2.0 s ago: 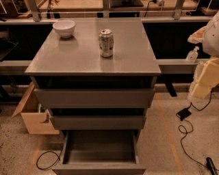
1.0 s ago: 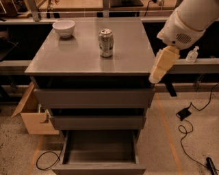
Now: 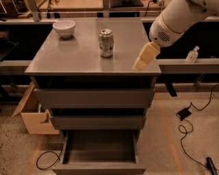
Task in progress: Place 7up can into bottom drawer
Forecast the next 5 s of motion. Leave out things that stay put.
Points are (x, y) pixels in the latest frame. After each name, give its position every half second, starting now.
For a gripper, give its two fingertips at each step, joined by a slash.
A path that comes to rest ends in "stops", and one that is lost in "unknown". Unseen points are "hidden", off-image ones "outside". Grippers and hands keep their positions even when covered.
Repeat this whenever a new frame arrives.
7up can: (106, 43) (106, 43) (106, 43) (106, 43) (106, 43) (106, 43) (106, 43) (106, 46) (107, 50) (108, 51) (108, 57)
robot gripper: (136, 69)/(143, 51) (122, 58)/(128, 45) (112, 51)/(117, 41) (104, 47)/(109, 39) (102, 45)/(107, 37) (100, 43)/(104, 36) (99, 42)/(103, 36) (98, 45)/(103, 38) (99, 50)/(103, 42) (100, 51)/(104, 42) (99, 58)/(104, 48)

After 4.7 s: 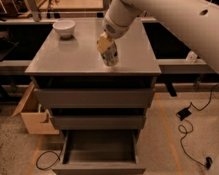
7up can: (108, 52) (108, 60) (109, 71) (111, 84) (113, 96) (111, 107) (110, 118) (108, 126) (109, 127) (108, 130) (103, 133)
robot gripper: (101, 52)/(104, 43) (99, 61)/(104, 51) (99, 72)/(105, 62) (101, 84)/(106, 75) (103, 97)/(108, 87) (103, 108)/(108, 99) (102, 120)/(107, 111) (102, 127)/(107, 119) (102, 128)/(107, 120) (102, 130)/(107, 123) (98, 134)/(103, 125)

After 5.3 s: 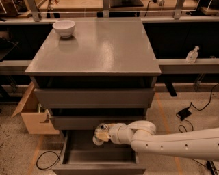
7up can: (101, 134) (99, 137) (97, 140) (95, 143) (93, 146) (91, 148) (91, 148) (89, 148) (87, 148) (86, 148) (85, 147)
robot gripper: (96, 136)/(101, 127) (94, 139)/(99, 130) (93, 142)/(97, 133) (91, 145)/(95, 136) (89, 148)/(93, 139) (88, 150)/(92, 141) (87, 151)/(91, 142) (85, 152)/(88, 143) (83, 152)/(87, 143) (82, 151)/(86, 142) (82, 151)/(85, 142)

